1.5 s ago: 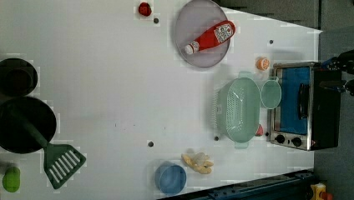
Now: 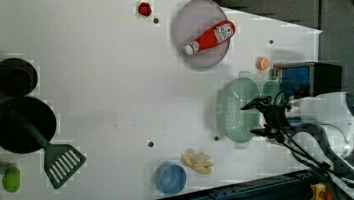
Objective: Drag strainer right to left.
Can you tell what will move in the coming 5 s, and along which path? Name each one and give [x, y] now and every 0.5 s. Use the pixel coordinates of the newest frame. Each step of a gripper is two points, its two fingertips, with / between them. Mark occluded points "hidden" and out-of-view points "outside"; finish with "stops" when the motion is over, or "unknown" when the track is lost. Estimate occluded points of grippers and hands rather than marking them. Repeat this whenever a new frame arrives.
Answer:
green oval strainer: [240, 110] [239, 110] [232, 107] [228, 108] [212, 111] [192, 110] [180, 109] [165, 108] [150, 107] [135, 112] [135, 112]
robot gripper: [241, 109]/[250, 131] [229, 97]/[232, 120] [218, 96]/[220, 120] [214, 95]/[216, 119] [196, 99]/[198, 125] [173, 98]/[175, 125] [160, 94]/[162, 122] [143, 93]/[144, 123] [125, 92]/[126, 123] [109, 100]/[113, 131] [112, 104]/[119, 134]

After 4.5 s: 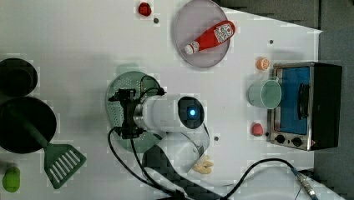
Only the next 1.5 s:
robot gripper: [108, 99]/[113, 130] [112, 104]/[119, 134] outside outside

